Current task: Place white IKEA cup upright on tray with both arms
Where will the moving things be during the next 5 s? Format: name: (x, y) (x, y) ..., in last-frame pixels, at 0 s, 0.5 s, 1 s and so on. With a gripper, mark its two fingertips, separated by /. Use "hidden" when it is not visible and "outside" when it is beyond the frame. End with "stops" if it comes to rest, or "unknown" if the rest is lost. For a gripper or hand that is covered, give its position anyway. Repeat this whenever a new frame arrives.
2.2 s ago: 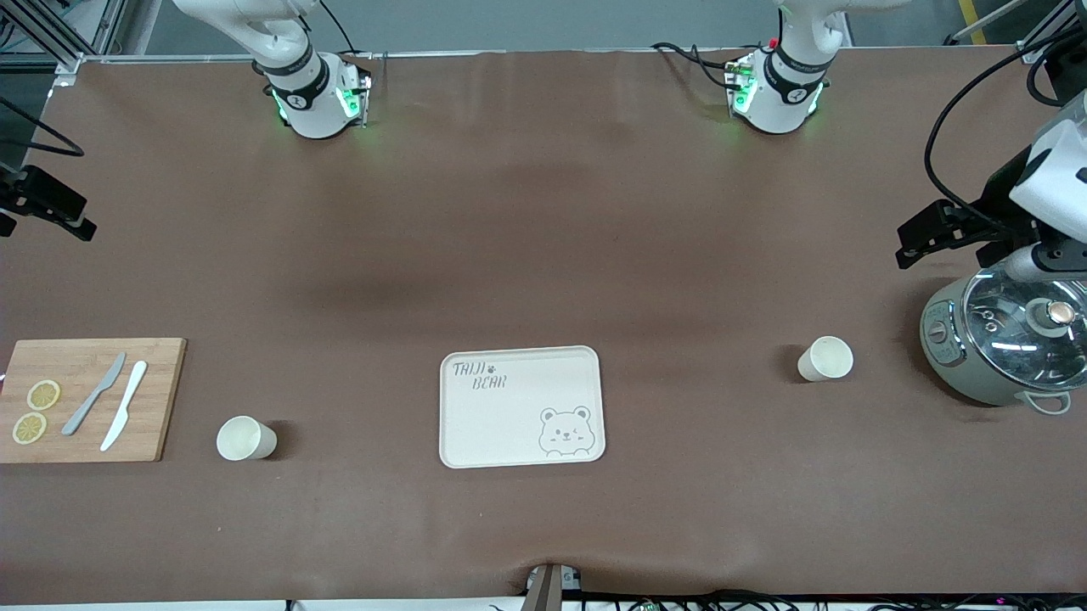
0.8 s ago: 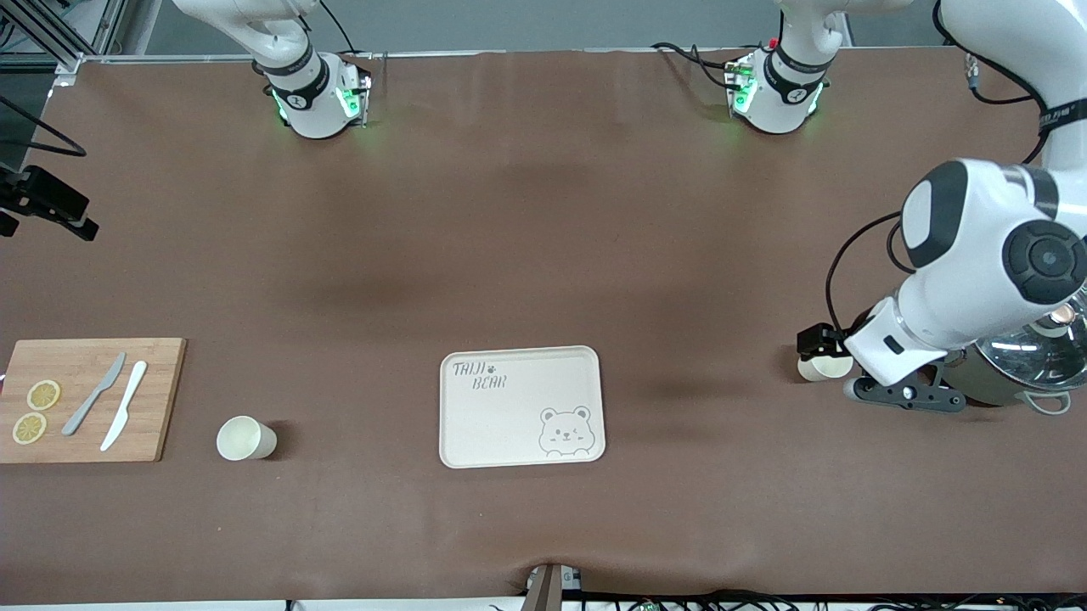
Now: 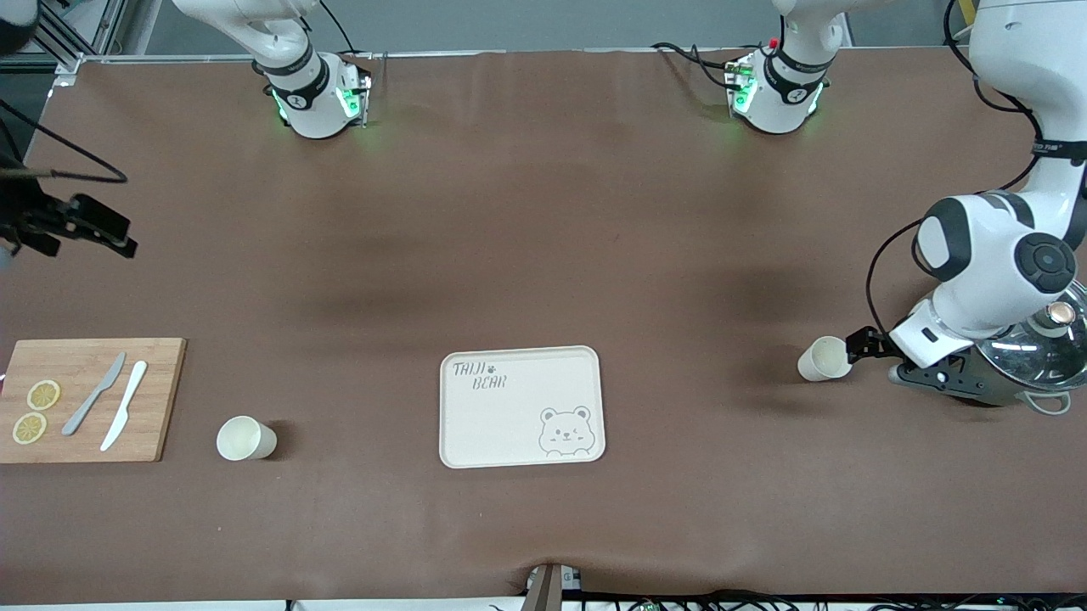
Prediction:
white cup: (825, 358) (825, 358) (824, 360) (804, 363) (728, 371) (657, 378) (601, 382) (567, 380) stops
white cup: (246, 438) (246, 438) (246, 438) (246, 438) (246, 438) (248, 439) (253, 443) (277, 447) (335, 441) (390, 421) (433, 408)
robot's left gripper: (852, 360)/(903, 369) (831, 369)/(879, 379) (825, 370)/(863, 379) (836, 375)/(841, 376) (763, 381)/(765, 381) (658, 375)/(660, 375) (613, 384)/(615, 384) (579, 381)/(582, 381) (575, 385)/(578, 385) (562, 390)/(590, 385) (637, 402)/(689, 391)
robot's right gripper: (60, 250)/(131, 251) (124, 312)/(188, 312) (177, 373)/(233, 373) (207, 413)/(260, 413) (239, 435)/(288, 433) (244, 439)/(289, 435) (261, 442)/(271, 440) (270, 454)/(272, 454) (350, 442)/(351, 442) (412, 419)/(413, 419) (448, 408)/(449, 408)

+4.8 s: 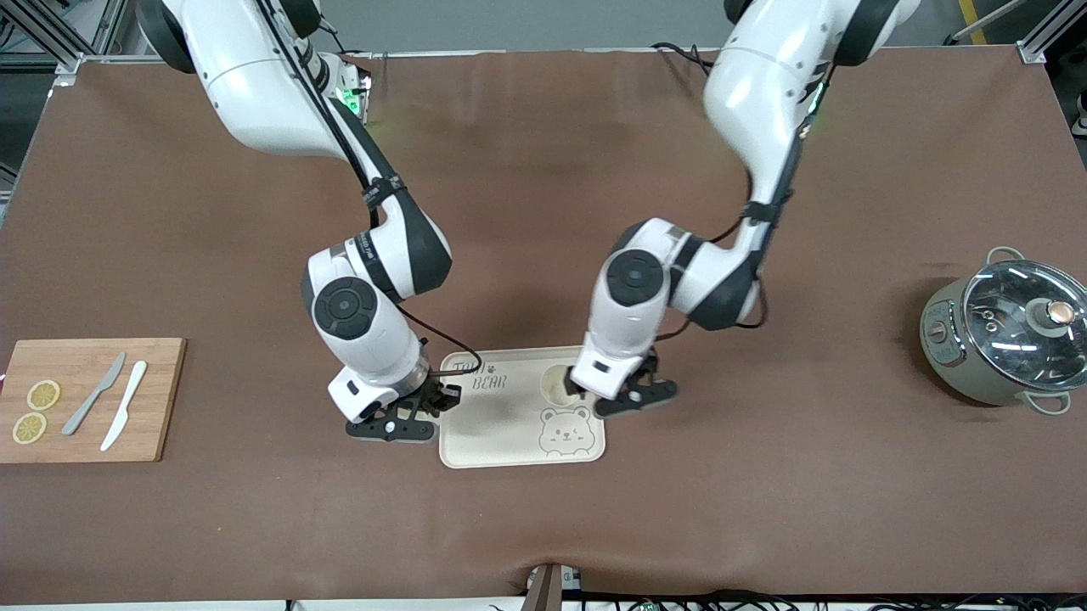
white cup: (419, 409) (449, 408) stops
robot's left gripper: (580, 392)/(626, 380) (758, 406)/(815, 408) (869, 431)/(924, 448) (911, 434)/(968, 454) (935, 431)/(993, 450) (937, 433)/(993, 449) (917, 437)/(973, 445) (865, 287)/(935, 290) (912, 203)/(995, 212) (884, 229)/(962, 240) (880, 231)/(956, 243)
robot's right gripper: (433, 411)/(435, 411) (463, 408)/(464, 408) (469, 409)/(471, 409) (462, 410)/(479, 411) (431, 419)/(480, 424) (375, 429)/(425, 441) (270, 438)/(321, 449) (162, 434)/(216, 443) (78, 367)/(138, 374) (33, 298)/(99, 305) (37, 260)/(104, 267)

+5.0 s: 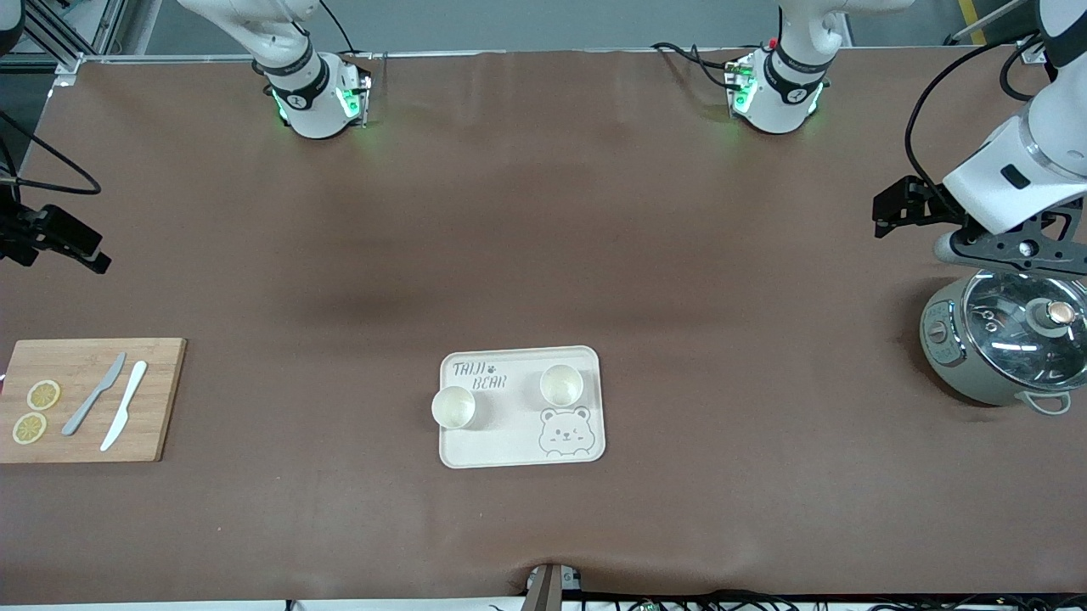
robot's left gripper: (880, 231)/(956, 243) (886, 234)/(960, 246) (885, 237)/(960, 248) (886, 241)/(961, 253) (891, 251)/(967, 262) (912, 262)/(988, 269) (917, 265)/(992, 271) (919, 269)/(995, 274) (920, 271)/(996, 276) (921, 273)/(997, 278) (929, 278)/(1006, 283)
robot's right gripper: (37, 260)/(104, 267) (54, 266)/(121, 271) (61, 260)/(127, 266) (49, 245)/(117, 249) (47, 243)/(116, 247) stops

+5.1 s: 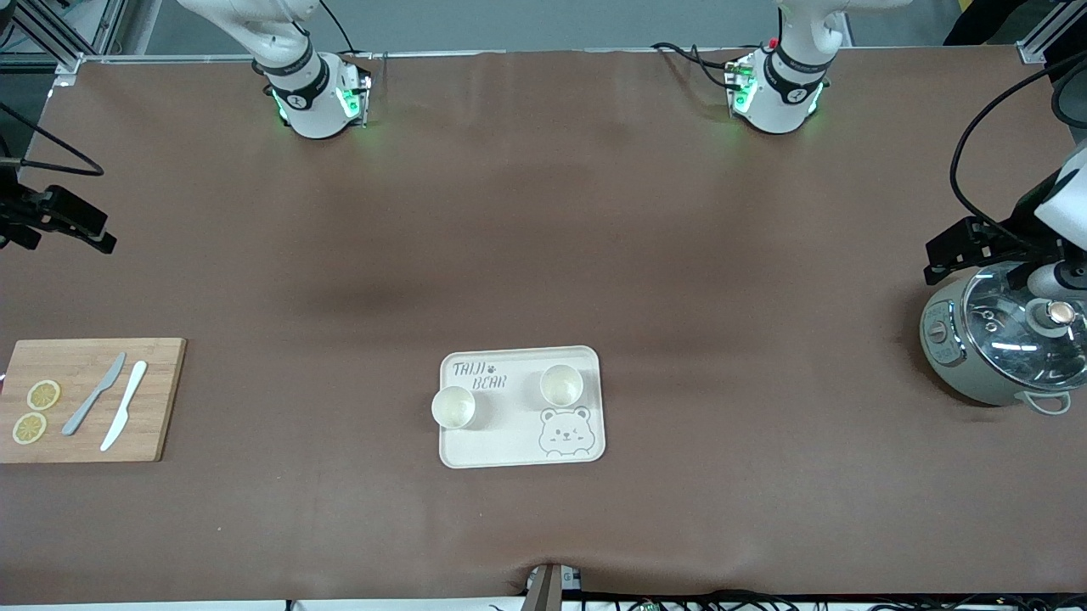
robot's left gripper: (930, 279)/(1007, 283) (925, 285)/(1001, 289) (921, 285)/(997, 290) (921, 287)/(997, 292) (919, 289)/(995, 292) (912, 288)/(988, 292) (912, 288)/(988, 292) (904, 286)/(979, 290) stops
robot's right gripper: (40, 243)/(110, 247) (32, 241)/(104, 246) (35, 236)/(107, 240) (35, 236)/(107, 240) (35, 236)/(106, 240) (23, 234)/(97, 238) stops

